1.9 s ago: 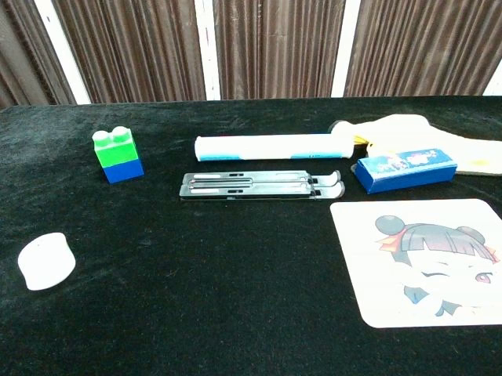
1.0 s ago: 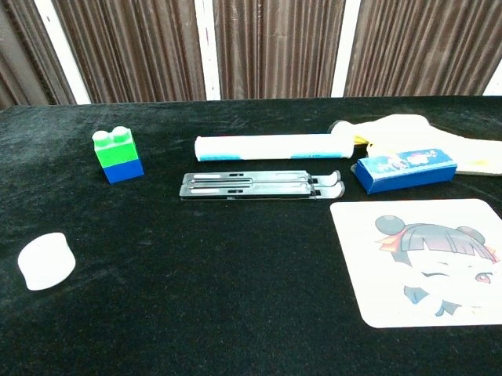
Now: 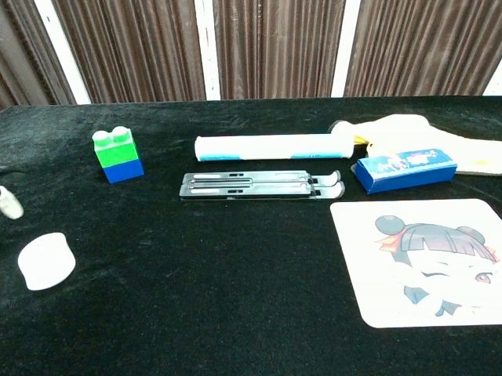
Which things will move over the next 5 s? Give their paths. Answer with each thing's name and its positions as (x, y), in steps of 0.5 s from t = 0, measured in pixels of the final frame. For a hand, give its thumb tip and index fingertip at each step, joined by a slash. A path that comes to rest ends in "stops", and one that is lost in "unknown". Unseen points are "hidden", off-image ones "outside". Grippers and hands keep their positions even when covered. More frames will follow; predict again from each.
white computer mouse: (46, 262) (46, 262) (46, 262) (42, 261) (56, 244) (114, 216) (193, 204) (261, 199) (293, 208) (296, 219) (296, 221)
left robot hand: (0, 274)/(18, 215) (3, 276)/(80, 218) (12, 280)/(81, 230) (16, 279)/(68, 240) (34, 261)/(78, 227) (93, 232)/(134, 201) (175, 219)/(214, 189) (244, 212)/(280, 183) (274, 221)/(309, 192) (263, 225)/(316, 172) (165, 182)/(221, 111)

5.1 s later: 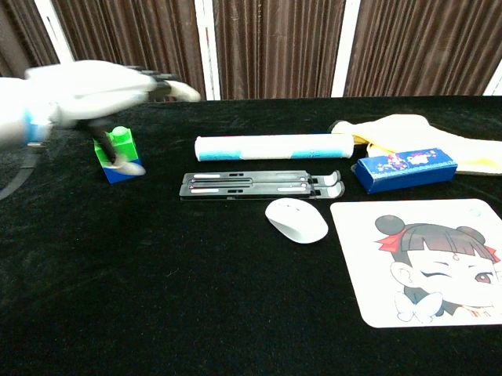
left robot hand: (142, 171)/(197, 97) (0, 176)/(3, 96) outside outside outside outside outside outside outside outside outside
right robot hand: outside outside outside (369, 211)/(353, 124) (331, 218)/(327, 138) (307, 229)/(313, 156) (299, 235)/(308, 165) (293, 230)/(304, 164) (292, 235)/(298, 188) (287, 238)/(294, 196) (293, 236)/(300, 194)

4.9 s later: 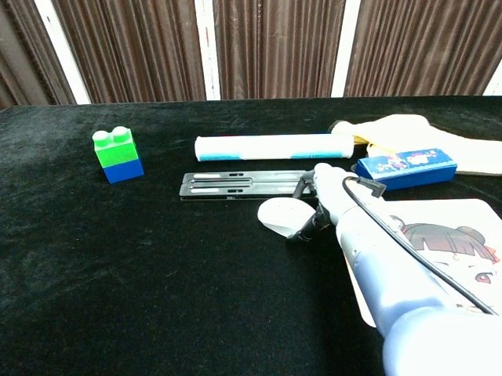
white computer mouse: (289, 218) (312, 200) (381, 192) (420, 201) (445, 212) (461, 224) (460, 232) (448, 238) (441, 248) stops
right robot hand: (289, 240)/(295, 197) (312, 221)/(320, 179) (380, 215)/(391, 172) (417, 224)/(433, 182) (439, 234)/(454, 191) (455, 246)/(471, 203) (457, 255)/(472, 213) (447, 258)/(460, 208) (439, 255)/(456, 181) (425, 237)/(437, 161) (413, 244)/(424, 173)

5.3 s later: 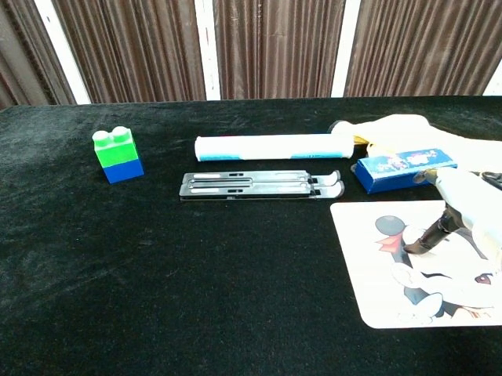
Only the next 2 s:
white computer mouse: (444, 250) (456, 247) (461, 244) stops
right robot hand: (406, 248)/(416, 179) (418, 234)/(432, 168) (422, 212)/(434, 144) outside outside

